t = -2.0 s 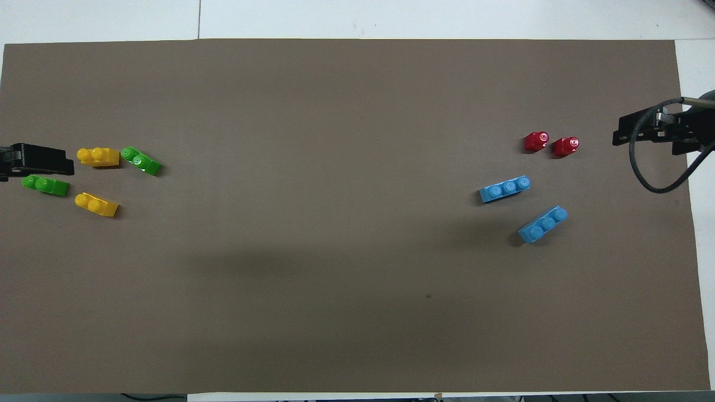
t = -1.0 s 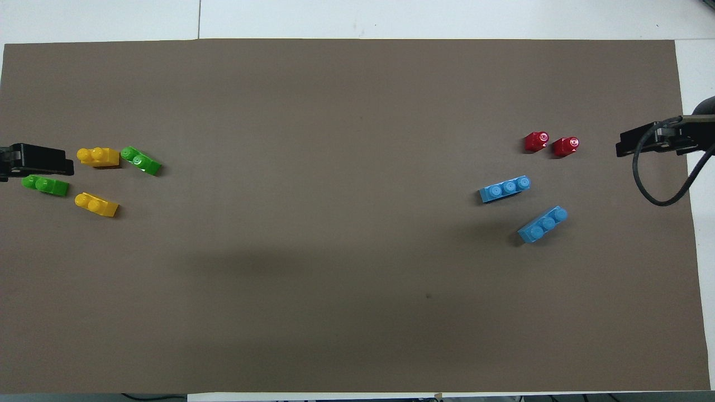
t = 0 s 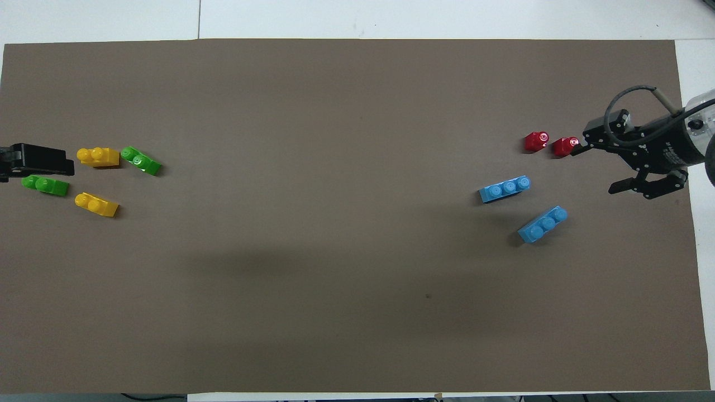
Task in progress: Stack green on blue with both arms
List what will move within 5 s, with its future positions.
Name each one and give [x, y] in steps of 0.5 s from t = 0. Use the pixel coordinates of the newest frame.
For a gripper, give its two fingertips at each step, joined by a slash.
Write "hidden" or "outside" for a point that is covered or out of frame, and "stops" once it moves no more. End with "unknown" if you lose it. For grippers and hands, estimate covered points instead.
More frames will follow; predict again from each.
long blue brick: [505, 189] [505, 189] [505, 189] [505, 189] [505, 189] [505, 189] [505, 189] [505, 194] [490, 185] [429, 170] [382, 174]
robot's left gripper: [67, 167]/[5, 175] [97, 166]/[48, 192] [125, 157]/[95, 192] [141, 150]/[116, 184] [136, 140]/[114, 173] [127, 138]/[107, 172] [128, 138]/[110, 173] [134, 135]/[118, 170] [135, 145]/[128, 161] [136, 147]/[130, 159] [120, 143]/[113, 158]
robot's right gripper: [604, 188]/[571, 150] [572, 181]/[556, 136] [548, 179]/[536, 137] [536, 194]/[522, 154] [530, 204]/[517, 166] [528, 204]/[516, 167] [525, 206]/[512, 169] [513, 196]/[508, 183] [499, 188]/[494, 174] [431, 175]/[429, 160] [362, 183]/[363, 168]

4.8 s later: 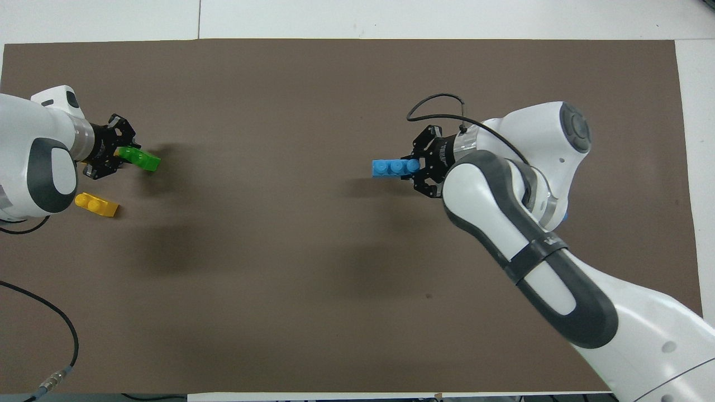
green brick: [140, 157] [175, 160] [225, 168] [269, 186] [303, 208] [324, 220] [329, 217] [335, 214] [341, 214] stops
long blue brick: [395, 168] [357, 185] [345, 204] [347, 214] stops
robot's left gripper: [127, 144]/[120, 157] [150, 145]/[145, 161] [219, 159]/[219, 176] [258, 178]/[259, 195] [290, 202]/[294, 219] [311, 214]/[314, 230] [319, 210]/[322, 225] [323, 209]/[326, 224] [327, 210]/[330, 225] [327, 210]/[330, 225] [322, 193]/[329, 232]
robot's right gripper: [378, 179]/[379, 163] [356, 191]/[356, 176] [354, 212]/[352, 197] [356, 221]/[355, 207] [359, 222]/[357, 207] [359, 222]/[357, 207] [359, 222]/[357, 207] [359, 222]/[357, 207] [359, 222]/[357, 207] [359, 221]/[358, 207] [366, 229]/[364, 194]

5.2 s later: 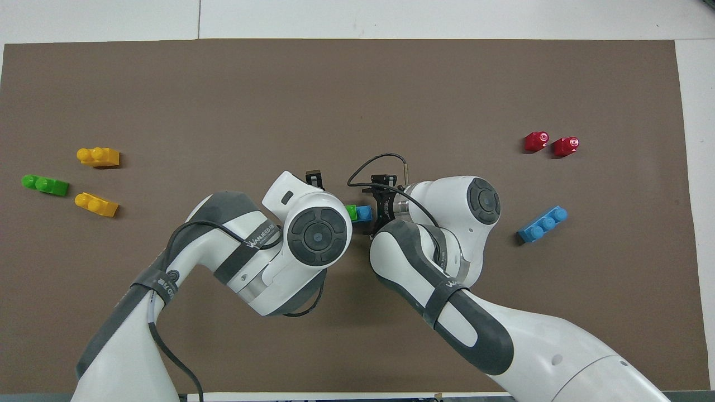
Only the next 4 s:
robot's left gripper: [315, 185]/[321, 226] [267, 158]/[271, 203] [215, 129]/[206, 176] [145, 120]/[112, 159] [117, 134]/[64, 153] [87, 154]/[25, 164] [69, 158]/[4, 168] [71, 165]/[8, 176] [78, 167]/[18, 179]
robot's right gripper: [366, 231]/[365, 192] [375, 222]/[375, 184] [425, 210]/[420, 170] [465, 201]/[451, 159] [512, 187]/[488, 145] [583, 190]/[543, 155] [676, 189]/[624, 167] [701, 190]/[638, 182] [675, 191]/[612, 187]

